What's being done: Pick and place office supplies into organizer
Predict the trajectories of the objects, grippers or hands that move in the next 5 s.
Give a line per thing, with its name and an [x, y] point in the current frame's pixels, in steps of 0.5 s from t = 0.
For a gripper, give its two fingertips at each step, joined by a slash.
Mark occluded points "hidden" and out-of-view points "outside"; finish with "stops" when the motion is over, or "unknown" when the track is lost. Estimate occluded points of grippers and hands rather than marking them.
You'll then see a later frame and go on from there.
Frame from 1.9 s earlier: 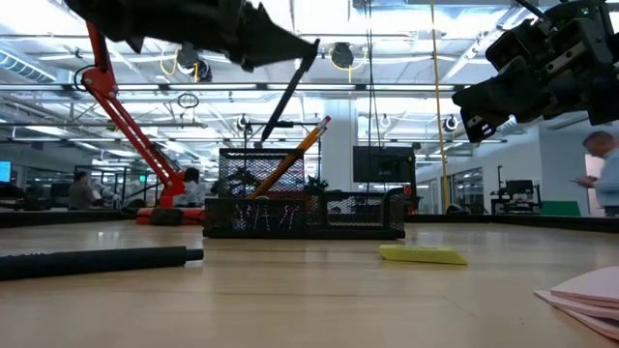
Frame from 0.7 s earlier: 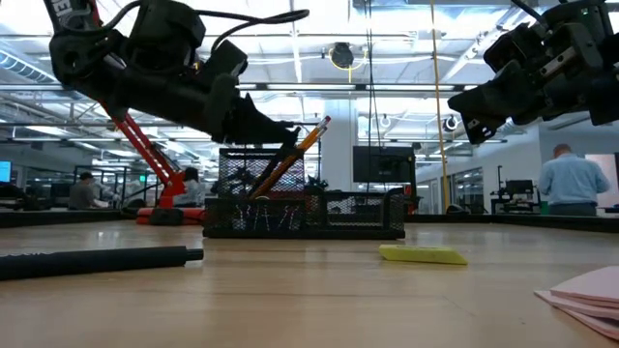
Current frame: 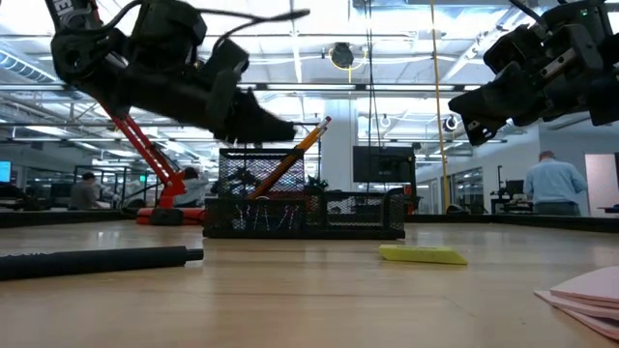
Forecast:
black pen: [95, 261] [95, 261] [95, 261] [92, 258] [88, 255] [91, 250] [168, 187] [278, 65] [297, 66] [265, 130] [271, 158]
robot's left gripper: [296, 137]/[299, 134] [258, 94]/[259, 89] [159, 198]/[149, 185] [144, 275]/[121, 274] [146, 287]/[127, 307] [132, 298]/[129, 300] [224, 231]/[223, 232] [322, 40]/[322, 40] [321, 26]/[320, 25] [293, 93]/[292, 93] [299, 124]/[299, 124]

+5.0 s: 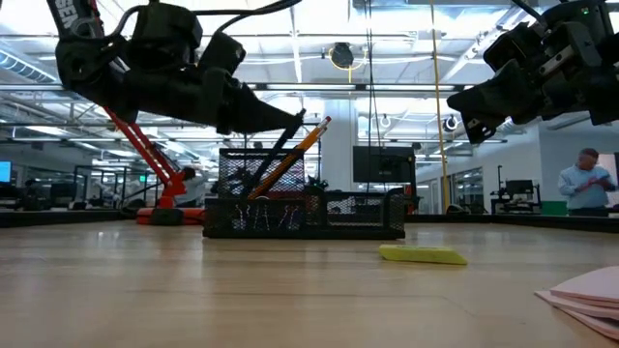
black pen: [271, 158] [267, 173] [265, 179] stops
robot's left gripper: [299, 124]/[299, 124] [298, 145]/[299, 144] [299, 142]/[300, 141] [302, 98]/[305, 97] [47, 37]/outside outside outside outside outside outside [160, 248]/[137, 255]

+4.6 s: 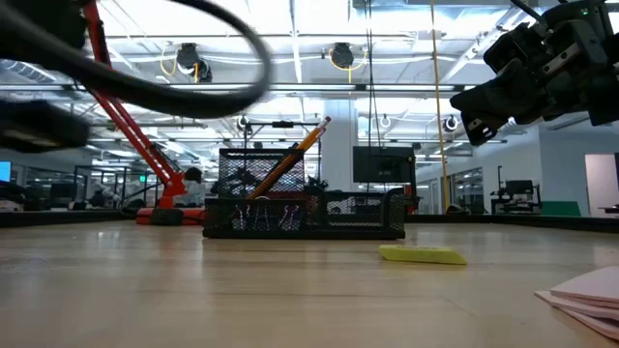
black pen: hidden hidden [161, 251] [192, 248] [192, 248] [192, 248] [192, 248] [192, 248] [192, 248] [187, 250] [133, 253]
robot's left gripper: outside [164, 241]/[138, 248] [168, 230]/[139, 238] [273, 104]/[263, 102] [201, 173]/[215, 161] [164, 204]/[164, 194] [173, 207]/[159, 212] [179, 213]/[159, 215] [194, 217]/[173, 219] [180, 239]/[155, 243] [113, 255]/[77, 260]

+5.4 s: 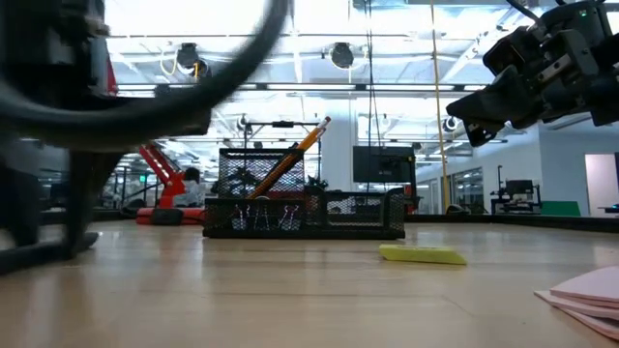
black pen: [41, 254] [98, 254] [98, 254] [98, 254] [93, 255] [88, 256] [83, 256] [85, 250] [103, 246] [136, 242] [136, 242]
robot's left gripper: [84, 256]/[47, 260] [141, 211]/[107, 219] [165, 172]/[171, 162] [156, 152]/[179, 137] [170, 187]/[208, 178] [87, 233]/[151, 232] [63, 280]/[91, 292] [32, 269]/[4, 281] [38, 250]/[20, 260] [176, 227]/[172, 232] [204, 224]/[196, 229]
robot's right gripper: [449, 107]/[449, 107] [449, 107]/[449, 108] [449, 107]/[449, 107] [453, 112]/[453, 112] [464, 124]/[463, 124] [464, 125]/[464, 125] [467, 133]/[467, 133] stops

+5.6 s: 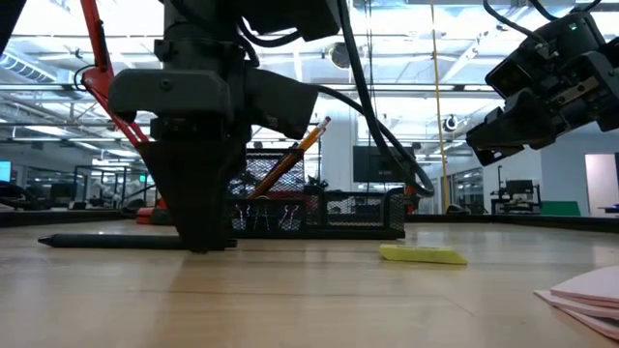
black pen: [137, 242] [159, 226] [270, 142] [314, 38] [308, 92] [289, 121] [270, 150] [258, 169] [254, 173] stops
black mesh desk organizer: [299, 201] [299, 201] [299, 201] [299, 201] [299, 201] [298, 201] [297, 201] [295, 201] [289, 201] stops
robot's left gripper: [193, 275]/[177, 289] [202, 274]/[201, 276] [330, 124]/[332, 124] [350, 3]/[352, 2] [339, 62]/[340, 62] [295, 99]/[296, 99] [284, 131]/[284, 131] [275, 155]/[275, 155] [277, 151]/[278, 152] [303, 75]/[306, 71] [244, 10]/[243, 9]
robot's right gripper: [469, 137]/[469, 138] [469, 137]/[469, 137] [469, 137]/[469, 138] [470, 138]/[469, 138] [474, 145]/[474, 146] [488, 110]/[488, 111] [478, 41]/[478, 41] [454, 53]/[453, 53] [453, 54]/[453, 54] [454, 67]/[454, 67] [468, 51]/[467, 51]

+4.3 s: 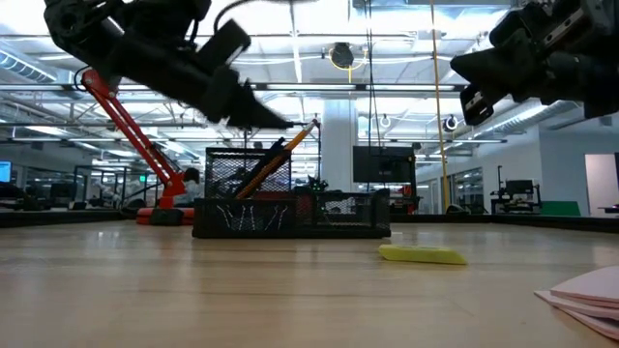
yellow eraser: [423, 254] [423, 254] [423, 254] [423, 254] [422, 254] [416, 252] [411, 251] [407, 249] [395, 213] [349, 145] [296, 127]
robot's left gripper: [288, 127]/[291, 129] [261, 48]/[255, 44] [253, 85]/[253, 85] [245, 60]/[245, 60] [232, 66]/[232, 66] [230, 66]/[230, 66] [230, 69]/[230, 69] [225, 69]/[225, 69] [221, 82]/[221, 82] [221, 83]/[220, 83] [214, 79]/[212, 80]
robot's right gripper: [453, 61]/[453, 62] [463, 63]/[463, 63] [466, 53]/[465, 54] [462, 122]/[438, 137] [431, 172]/[410, 179] [446, 261]/[421, 252] [432, 280]/[418, 265] [428, 274]/[423, 271] [401, 215]/[395, 214] [349, 137]/[347, 139] [307, 121]/[307, 123]

